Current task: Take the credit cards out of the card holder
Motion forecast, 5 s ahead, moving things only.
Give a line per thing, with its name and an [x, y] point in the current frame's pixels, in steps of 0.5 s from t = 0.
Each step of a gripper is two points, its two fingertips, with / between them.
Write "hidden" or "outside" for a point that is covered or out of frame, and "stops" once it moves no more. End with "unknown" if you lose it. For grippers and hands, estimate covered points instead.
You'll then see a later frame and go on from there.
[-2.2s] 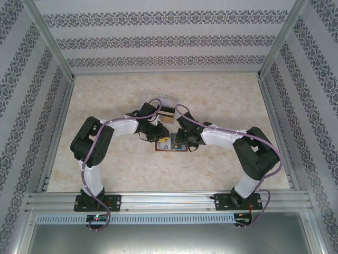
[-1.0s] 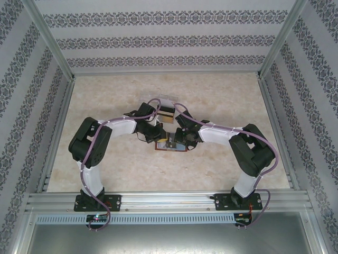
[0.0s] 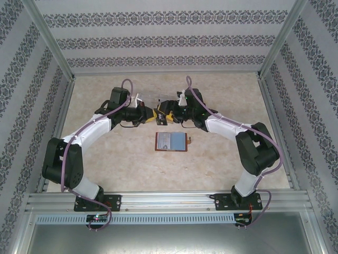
black credit card: [161, 117] [158, 117] [160, 112] [166, 107] stops
robot's left gripper: [156, 116]/[156, 116] [154, 116]/[154, 116] [134, 128]/[143, 119] [125, 130]/[139, 121] [125, 130]/[139, 122] [125, 131]/[139, 123] [126, 132]/[140, 124] stops
robot's right gripper: [158, 109]/[164, 114] [160, 111]/[161, 113] [161, 105]/[161, 105] [161, 101]/[161, 101] [162, 102]/[162, 102] [161, 103]/[161, 102] [160, 102]/[160, 102] [158, 103]/[159, 103] [160, 105]/[160, 105] [161, 111]/[163, 105] [159, 103]/[166, 97]

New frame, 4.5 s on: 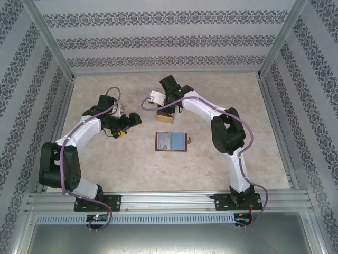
robot's left gripper: [127, 132]/[140, 124] [128, 132]/[141, 125] [147, 137]/[153, 134] [158, 137]/[159, 136] [158, 139]/[158, 139] [158, 140]/[158, 139] [158, 140]/[158, 139] [158, 139]/[158, 139] [158, 139]/[158, 139] [164, 138]/[164, 138] [163, 140]/[164, 140]
robot's right gripper: [161, 111]/[163, 105] [159, 104]/[166, 97] [170, 132]/[178, 132] [168, 135]/[171, 136] [169, 138]/[171, 139] [168, 138]/[171, 140] [168, 137]/[169, 138] [171, 137]/[172, 137] [175, 137]/[175, 137] [174, 137]/[174, 137] [169, 137]/[171, 138]

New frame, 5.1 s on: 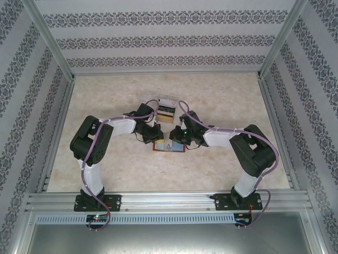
white credit card: [168, 141] hidden hidden [167, 101] stops
robot's left gripper: [163, 140]/[163, 140] [156, 131]/[163, 128] [124, 124]/[136, 116] [118, 125]/[133, 117] [118, 126]/[133, 119] [119, 128]/[134, 119] [120, 128]/[134, 120] [106, 121]/[123, 113] [88, 124]/[107, 117] [90, 126]/[108, 122] [96, 123]/[114, 121]
robot's right gripper: [170, 137]/[171, 138] [176, 125]/[176, 125] [167, 93]/[167, 93] [165, 96]/[166, 96] [165, 97]/[165, 97] [168, 101]/[168, 100] [166, 102]/[168, 97] [174, 95]/[189, 84] [226, 104]/[247, 107] [227, 117]/[247, 120] [220, 114]/[239, 115]

